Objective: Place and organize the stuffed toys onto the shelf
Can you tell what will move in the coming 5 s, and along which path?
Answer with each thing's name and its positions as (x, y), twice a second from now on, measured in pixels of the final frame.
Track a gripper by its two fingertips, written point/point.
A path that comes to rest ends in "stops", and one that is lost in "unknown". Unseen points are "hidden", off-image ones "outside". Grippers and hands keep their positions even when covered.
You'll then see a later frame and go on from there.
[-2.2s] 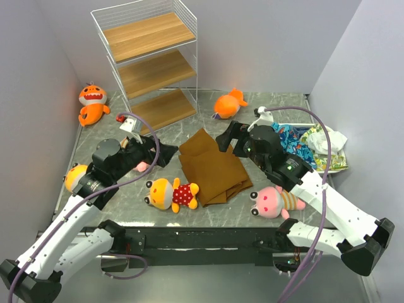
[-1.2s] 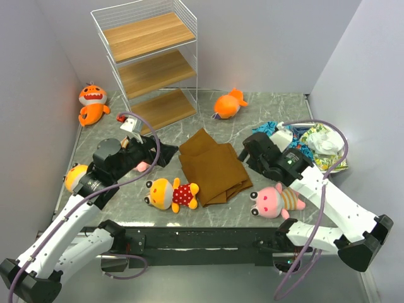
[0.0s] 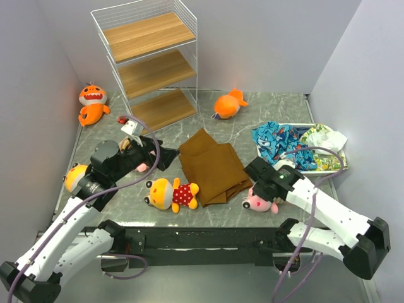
pink striped frog plush: (265, 198) (251, 176) (219, 150) (197, 133) (194, 139) (191, 149) (190, 161) (193, 168) (194, 164) (195, 159) (197, 152)
robot's left gripper: (162, 142)/(179, 150) (159, 141)/(175, 153) (165, 141)/(180, 153) (177, 137)/(190, 148) (188, 144)/(188, 145) (177, 151)/(177, 151) (179, 167)/(179, 167) (181, 172)/(181, 172) (181, 169)/(181, 169) (180, 162)/(180, 163) (182, 159)/(182, 160)
robot's right gripper: (260, 193)/(262, 194) (250, 173)/(251, 174) (216, 144)/(216, 145) (199, 134)/(199, 135) (198, 139)/(204, 143) (211, 151)/(218, 136) (215, 168)/(218, 145) (210, 172)/(213, 148) (213, 164)/(216, 145) (214, 161)/(214, 150) (215, 151)/(215, 151)

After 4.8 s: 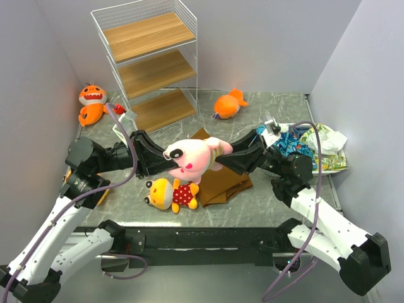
pink striped frog plush: (196, 158) (198, 143) (193, 64) (170, 20) (163, 24) (164, 24) (166, 23) stops
robot's left gripper: (181, 160)/(181, 161) (174, 142)/(181, 154) (136, 132)/(156, 137) (130, 144)/(152, 148) (128, 144)/(150, 148) (128, 144)/(150, 148) (128, 144)/(150, 148) (127, 144)/(150, 148) (126, 147)/(148, 145) (126, 160)/(144, 148) (128, 167)/(141, 154)
robot's right gripper: (216, 156)/(215, 150) (219, 139)/(219, 139) (218, 71)/(218, 71) (186, 32)/(186, 32) (177, 40)/(177, 43) (177, 34)/(178, 37) (181, 34)/(181, 34) (181, 28)/(183, 34) (184, 35)/(191, 43) (207, 93)/(216, 94) (205, 122)/(213, 122)

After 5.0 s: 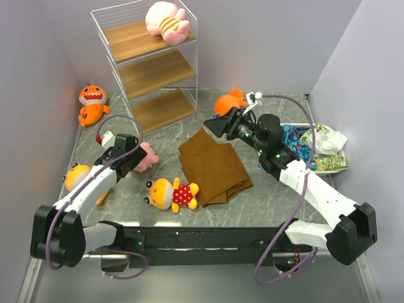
pink striped frog plush: (140, 154) (142, 152) (149, 136) (156, 132) (168, 144) (174, 155) (179, 158) (172, 131) (153, 83) (134, 34) (129, 31)
robot's left gripper: (128, 167)/(141, 154) (139, 158)/(139, 158) (145, 149)/(145, 149) (147, 151)/(158, 149) (131, 122)/(147, 125) (153, 138)/(164, 152) (167, 150)/(169, 168) (170, 151)/(170, 151) (146, 96)/(146, 96) (137, 48)/(137, 48) (136, 42)/(138, 43)
robot's right gripper: (205, 122)/(213, 122) (193, 132)/(203, 134) (157, 145)/(170, 147) (165, 143)/(165, 143) (185, 147)/(185, 147) (191, 150)/(191, 150) (193, 150)/(193, 150) (195, 146)/(195, 142) (205, 157)/(212, 130) (204, 167)/(213, 138) (202, 169)/(211, 141)

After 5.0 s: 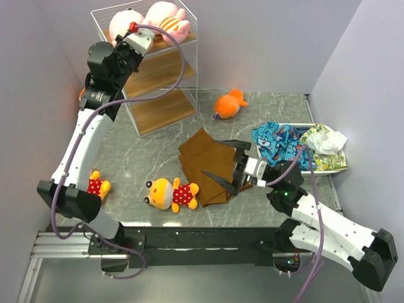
yellow polka-dot frog plush: (171, 194) (171, 194) (171, 194) (171, 194) (171, 194) (174, 195) (174, 189) (173, 182) (172, 183) (173, 182) (175, 172)
robot's left gripper: (136, 42)/(138, 43) (126, 34)/(141, 44) (116, 25)/(145, 38) (119, 100)/(140, 97) (139, 178)/(150, 165) (154, 193)/(159, 184) (152, 170)/(152, 170) (160, 168)/(160, 168) (164, 167)/(164, 167) (167, 165)/(167, 165) (167, 162)/(170, 161)
robot's right gripper: (202, 169)/(211, 141) (206, 171)/(216, 141) (207, 160)/(218, 131) (196, 156)/(207, 141) (199, 163)/(213, 157) (199, 169)/(213, 164) (192, 183)/(201, 175) (192, 183)/(193, 163) (191, 212)/(183, 196) (192, 209)/(183, 197) (181, 193)/(181, 193)

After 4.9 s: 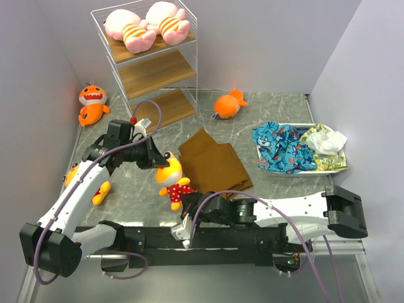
yellow polka-dot frog plush: (174, 181) (178, 139) (171, 104) (155, 88) (142, 77) (137, 70) (141, 70) (138, 70) (135, 71) stops
robot's left gripper: (168, 165)/(169, 165) (150, 138)/(167, 130) (118, 117)/(139, 108) (94, 137)/(116, 127) (91, 141)/(113, 130) (92, 141)/(113, 130) (92, 141)/(113, 130) (92, 142)/(113, 130) (97, 162)/(110, 142) (93, 189)/(99, 166) (105, 192)/(107, 184)
robot's right gripper: (181, 196)/(181, 196) (183, 166)/(183, 166) (179, 121)/(179, 121) (164, 107)/(164, 107) (148, 93)/(148, 92) (143, 83)/(143, 81) (143, 90)/(143, 81) (142, 90)/(143, 77) (151, 102)/(155, 88) (168, 128)/(173, 121) (170, 119)/(179, 115)

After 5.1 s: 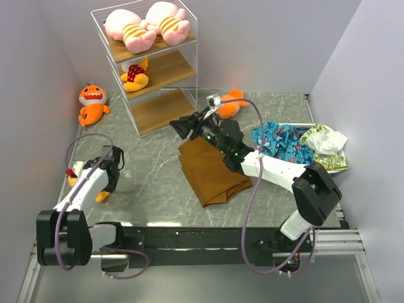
yellow polka-dot frog plush: (89, 181) (118, 168) (141, 161) (143, 160) (143, 160) (144, 157) (155, 131) (168, 84) (162, 75) (163, 68) (165, 64)
robot's left gripper: (108, 188)/(108, 187) (134, 180)/(134, 180) (142, 174)/(153, 159) (119, 145)/(137, 131) (90, 156)/(111, 142) (84, 158)/(104, 143) stops
robot's right gripper: (171, 122)/(179, 118) (174, 134)/(183, 133) (181, 142)/(191, 144) (169, 161)/(177, 169) (153, 172)/(161, 182) (148, 170)/(156, 178) (162, 153)/(162, 153) (176, 98)/(176, 98) (171, 88)/(173, 88) (175, 68)/(182, 71) (181, 70)/(181, 70)

